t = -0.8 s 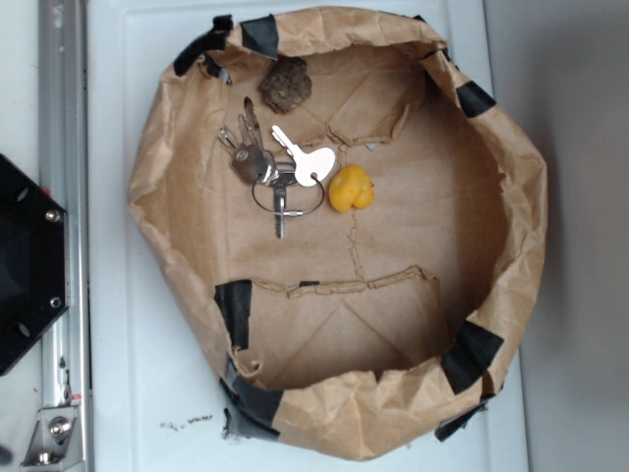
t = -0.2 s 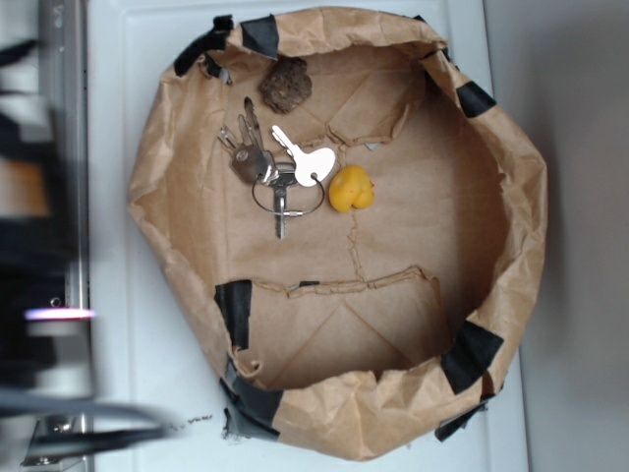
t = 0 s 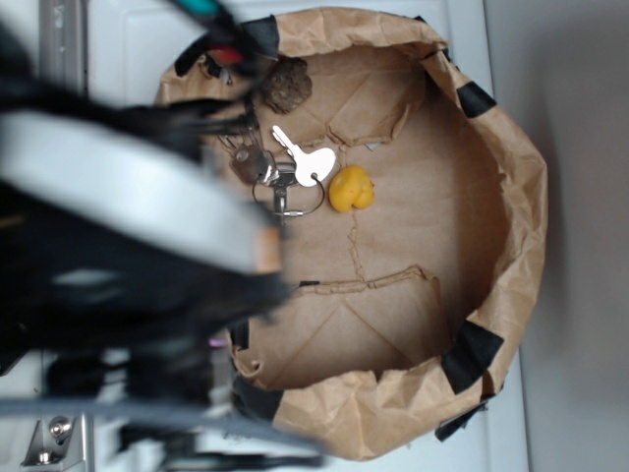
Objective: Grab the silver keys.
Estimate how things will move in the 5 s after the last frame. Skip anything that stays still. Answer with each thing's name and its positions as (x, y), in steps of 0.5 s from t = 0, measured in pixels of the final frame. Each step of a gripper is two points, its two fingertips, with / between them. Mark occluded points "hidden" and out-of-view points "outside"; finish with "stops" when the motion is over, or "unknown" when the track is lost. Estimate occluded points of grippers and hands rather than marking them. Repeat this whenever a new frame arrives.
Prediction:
robot's right gripper: (182, 215)/(184, 357) (302, 150)/(294, 266) (307, 167)/(311, 261) (286, 207)/(285, 294) (257, 202)/(253, 288) (262, 183)/(271, 267) (268, 167)/(279, 251) (247, 116)/(261, 201) (270, 116)/(290, 199) (273, 133)/(285, 224) (317, 140)/(328, 241)

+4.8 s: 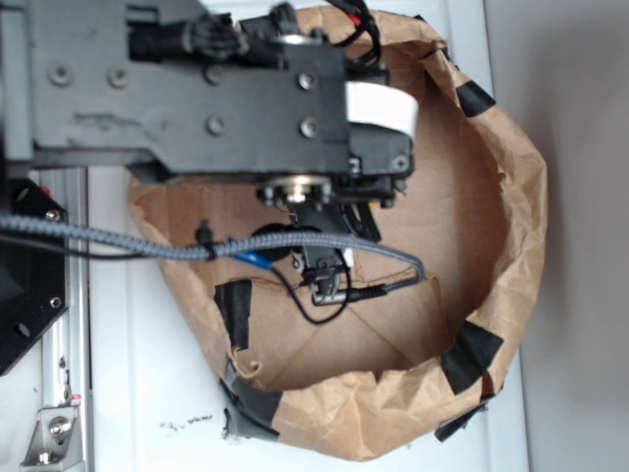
yellow rubber duck: hidden hidden (357, 186) (357, 186) (357, 186) (357, 186) (357, 187) (357, 189) (354, 197) (352, 206) hidden
robot's right gripper: (316, 140)/(328, 241) (317, 140)/(329, 242) (283, 165)/(281, 256) (272, 159)/(269, 244) (279, 156)/(280, 240) (303, 165)/(306, 248) (310, 165)/(313, 245) (303, 179)/(306, 229) (293, 193)/(294, 218) (292, 194)/(293, 217) (318, 183)/(320, 207)

